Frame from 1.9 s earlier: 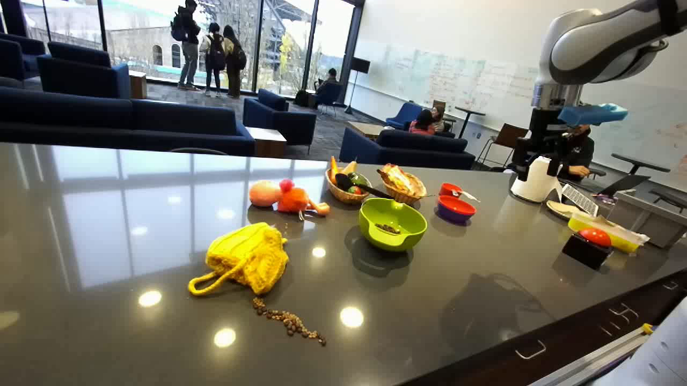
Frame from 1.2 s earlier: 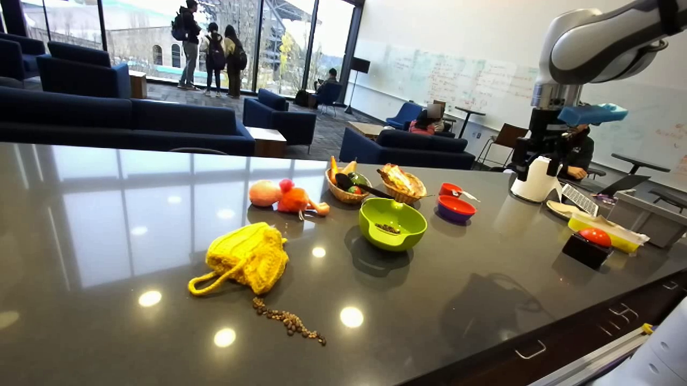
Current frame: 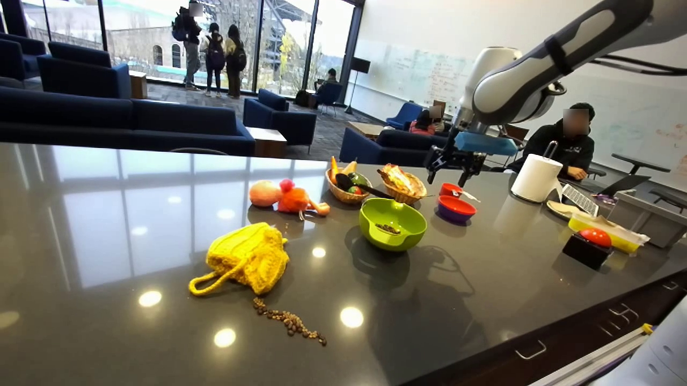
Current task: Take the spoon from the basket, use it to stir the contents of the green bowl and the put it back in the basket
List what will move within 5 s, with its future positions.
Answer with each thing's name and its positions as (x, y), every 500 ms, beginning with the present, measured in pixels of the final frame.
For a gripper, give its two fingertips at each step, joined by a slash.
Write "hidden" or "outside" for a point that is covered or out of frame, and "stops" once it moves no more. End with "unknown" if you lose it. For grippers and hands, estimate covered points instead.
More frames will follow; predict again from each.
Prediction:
gripper: (459, 186)/(431, 183) (462, 196)/(434, 189) (446, 200)/(422, 187) (444, 200)/(423, 184) (446, 206)/(426, 189) (441, 206)/(423, 188) (434, 203)/(419, 184) (436, 205)/(422, 185) (435, 205)/(421, 185) (432, 204)/(423, 189) (428, 198)/(425, 194)

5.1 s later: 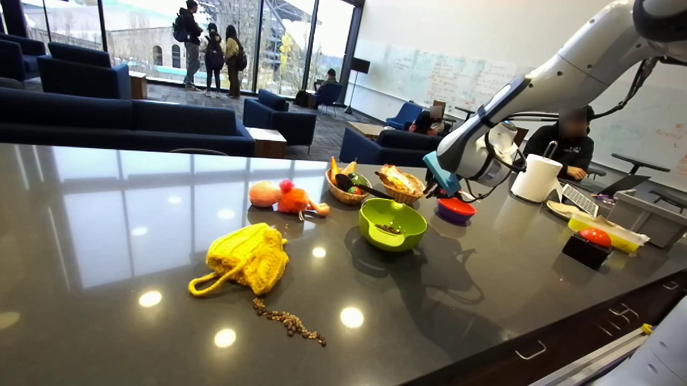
metal spoon: (415, 193) (414, 191) (414, 188) (415, 185) (419, 186) (427, 187) (429, 178) (422, 166) (414, 154) (409, 150) (405, 162)
gripper: (428, 198)/(425, 194) (424, 192)/(423, 189) (424, 185)/(423, 184) (426, 179)/(426, 177) (432, 180)/(431, 179) (441, 181)/(440, 180) (437, 169)/(436, 168) (432, 147)/(431, 146) (422, 134)/(421, 134) (413, 138)/(411, 137) (409, 153)/(408, 153)

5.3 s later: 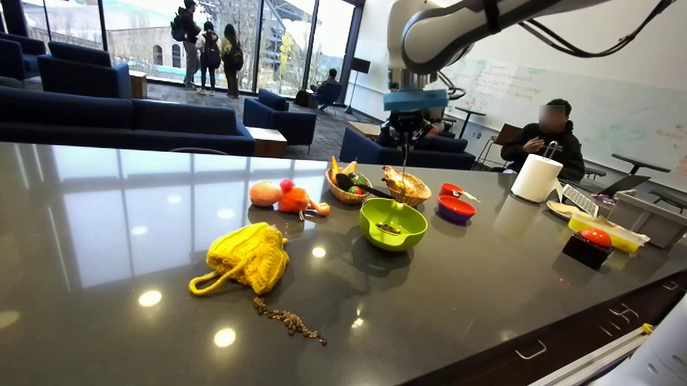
metal spoon: (404, 168) (403, 163) (406, 169) (398, 190) (395, 198) (393, 204) stops
gripper: (407, 158)/(405, 158) (404, 153)/(403, 153) (411, 154)/(409, 154) (405, 170)/(403, 170) (404, 182)/(402, 182) (401, 194)/(399, 193) (396, 194)/(394, 193) (389, 194)/(388, 193) (392, 189)/(390, 188) (400, 194)/(398, 194) (391, 191)/(390, 191)

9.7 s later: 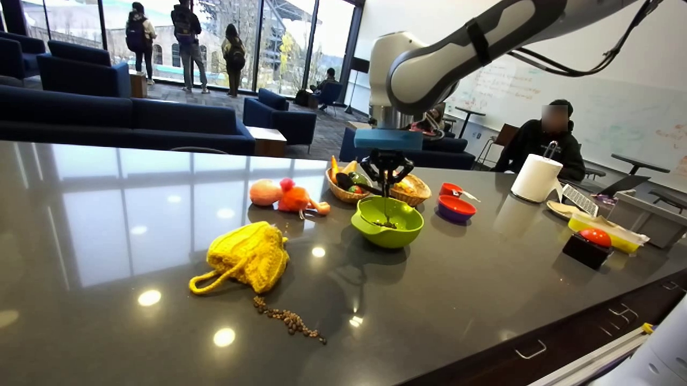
metal spoon: (385, 211) (383, 211) (382, 210) (380, 209) (379, 208) (387, 188) (395, 168) (404, 170) (413, 176) (418, 182) (418, 187)
gripper: (387, 196)/(385, 196) (383, 194)/(381, 194) (396, 194)/(394, 194) (392, 197)/(390, 197) (380, 198)/(379, 198) (382, 182)/(380, 183) (394, 159)/(392, 159) (411, 151)/(409, 151) (416, 157)/(415, 157) (418, 169)/(416, 168) (418, 175)/(417, 174)

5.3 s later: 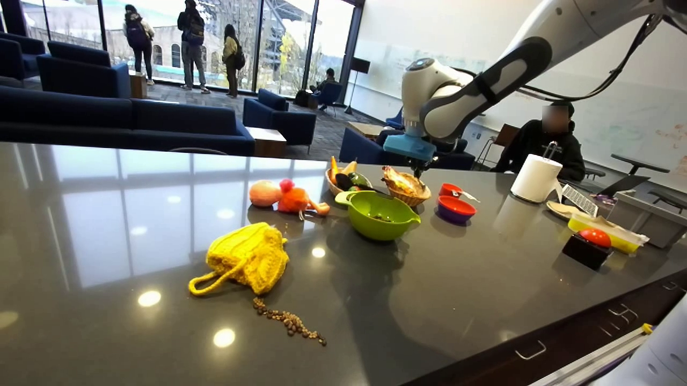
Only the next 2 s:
gripper: (418, 176)/(417, 176) (417, 177)/(416, 177) (420, 177)/(411, 174) (416, 171)/(393, 164) (424, 160)/(393, 154)

